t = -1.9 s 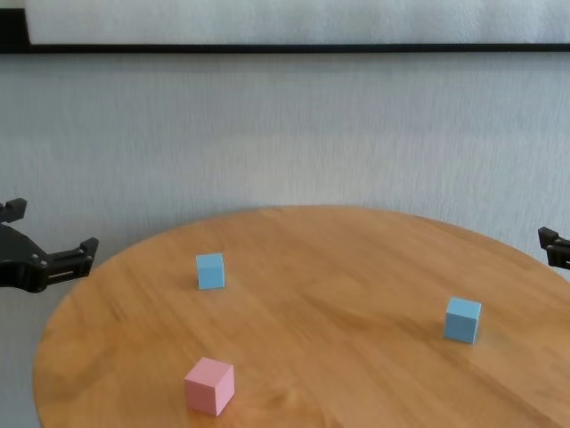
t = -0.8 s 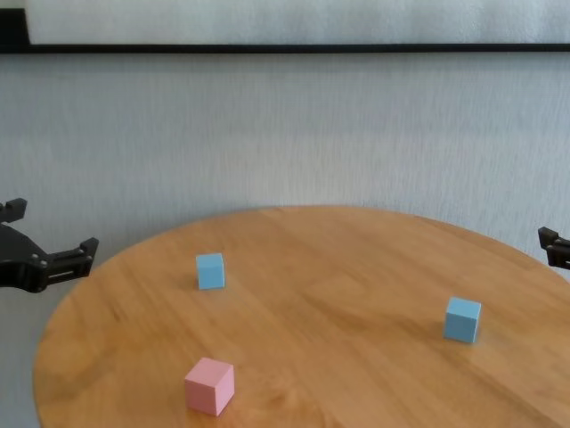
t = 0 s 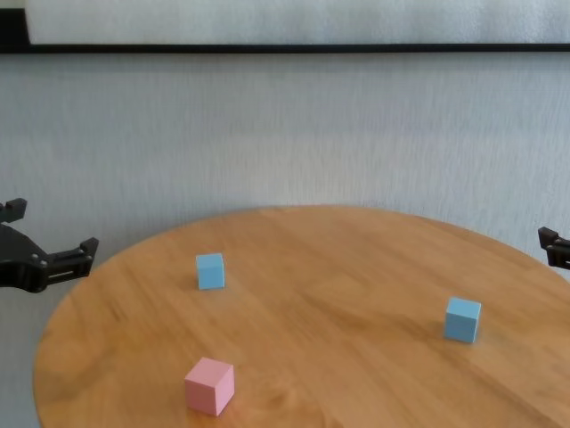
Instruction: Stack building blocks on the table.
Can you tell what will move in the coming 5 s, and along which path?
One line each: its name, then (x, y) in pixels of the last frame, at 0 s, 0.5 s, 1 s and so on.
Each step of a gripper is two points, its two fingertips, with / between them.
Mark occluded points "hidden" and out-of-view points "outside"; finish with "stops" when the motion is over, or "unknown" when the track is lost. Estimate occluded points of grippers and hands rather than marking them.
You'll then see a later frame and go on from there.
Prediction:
robot's left gripper: (18, 197)/(85, 233) (19, 195)/(86, 233) (49, 203)/(114, 244) (100, 232)/(163, 269) (134, 271)/(197, 305) (154, 306)/(215, 341) (169, 324)/(230, 361) (178, 336)/(239, 375) (175, 345)/(235, 384) (172, 350)/(232, 389) (173, 352)/(232, 391)

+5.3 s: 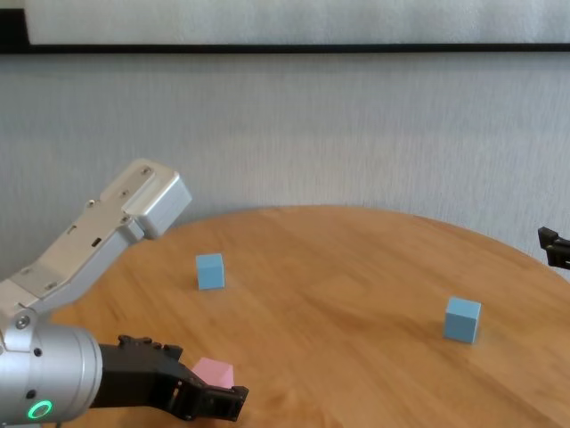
pink cube: (209, 386) (209, 386) (209, 386) (208, 384) (201, 363) (209, 303) (239, 287) (272, 311) (281, 320) (285, 323) (286, 331)
robot's left gripper: (173, 353)/(233, 390) (174, 354)/(234, 391) (178, 357)/(232, 391) (187, 362)/(225, 386) (187, 352)/(213, 367) (193, 295)/(217, 308) (225, 262)/(248, 276) (255, 291)/(277, 306) (266, 305)/(287, 320) (270, 309)/(291, 324) (271, 311)/(295, 328)

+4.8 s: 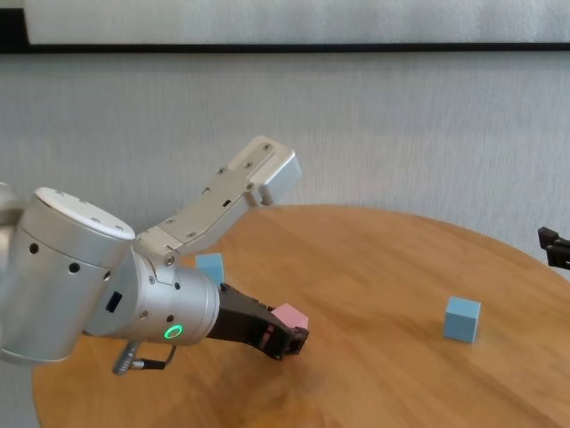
robot's left gripper: (272, 311)/(293, 327) (267, 302)/(297, 323) (227, 255)/(275, 283) (159, 221)/(215, 251) (143, 219)/(200, 248) (148, 221)/(204, 250) stops
robot's right gripper: (539, 235)/outside (539, 235)/outside (539, 235)/outside (539, 235)/outside (526, 247)/outside (495, 268)/(557, 243) (463, 284)/(522, 260) (439, 300)/(496, 271) (431, 298)/(489, 272) (429, 299)/(487, 277) (428, 301)/(487, 279)

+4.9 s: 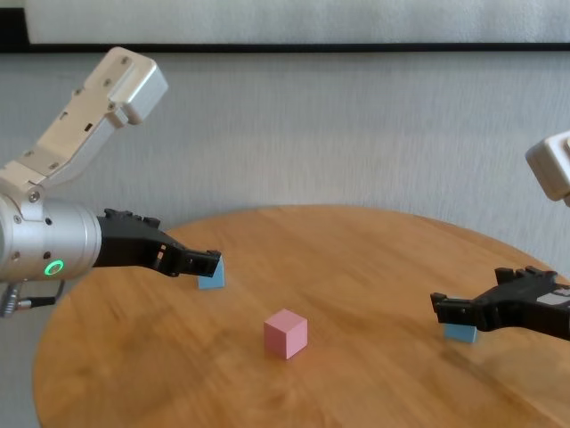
blue cube: (462, 320) (462, 320) (462, 320) (462, 320) (462, 320) (462, 320) (462, 320) (462, 317) (462, 314) (449, 308) (384, 290)
robot's right gripper: (429, 301)/(487, 279) (427, 305)/(486, 283) (426, 312)/(484, 290) (423, 313)/(482, 293) (419, 311)/(478, 290) (419, 315)/(477, 293) (421, 318)/(478, 297) (427, 316)/(471, 299) (435, 313)/(466, 301) (419, 298)/(449, 286) (361, 278)/(392, 264)

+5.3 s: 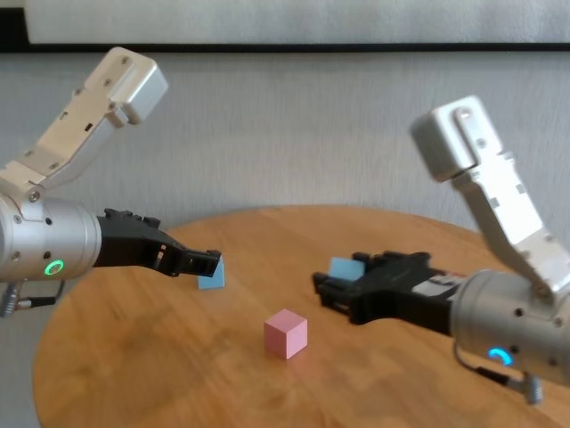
blue cube: (345, 280) (304, 287) (294, 290) (289, 293) (285, 296) (283, 299) (286, 300) (288, 302) (287, 303) (283, 307) (284, 307)
robot's right gripper: (320, 278)/(351, 264) (274, 285)/(306, 270) (262, 286)/(294, 271) (258, 290)/(290, 273) (253, 294)/(285, 277) (253, 297)/(285, 280) (255, 298)/(287, 281) (257, 299)/(289, 282) (256, 299)/(288, 283) (253, 302)/(285, 285) (253, 303)/(285, 286)

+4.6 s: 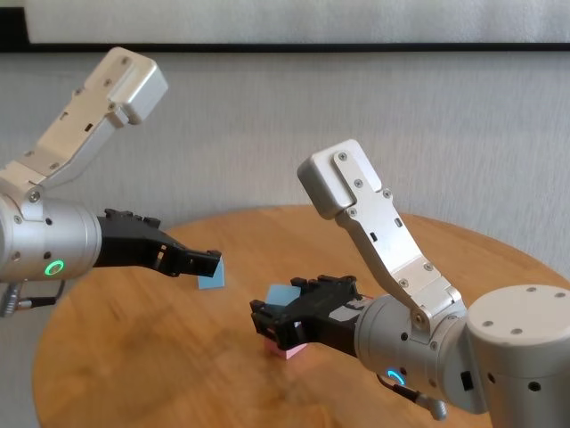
robot's left gripper: (150, 222)/(207, 251) (150, 222)/(207, 251) (150, 222)/(207, 251) (150, 222)/(207, 251) (150, 222)/(207, 251) (150, 222)/(207, 251) (151, 221)/(207, 251) (145, 195)/(201, 224) (128, 179)/(184, 209) (138, 198)/(192, 228) (157, 217)/(210, 246)
robot's right gripper: (253, 302)/(285, 286) (253, 303)/(285, 286) (252, 304)/(286, 286) (244, 302)/(292, 276) (249, 265)/(313, 239) (315, 203)/(380, 186) (375, 190)/(439, 170) stops

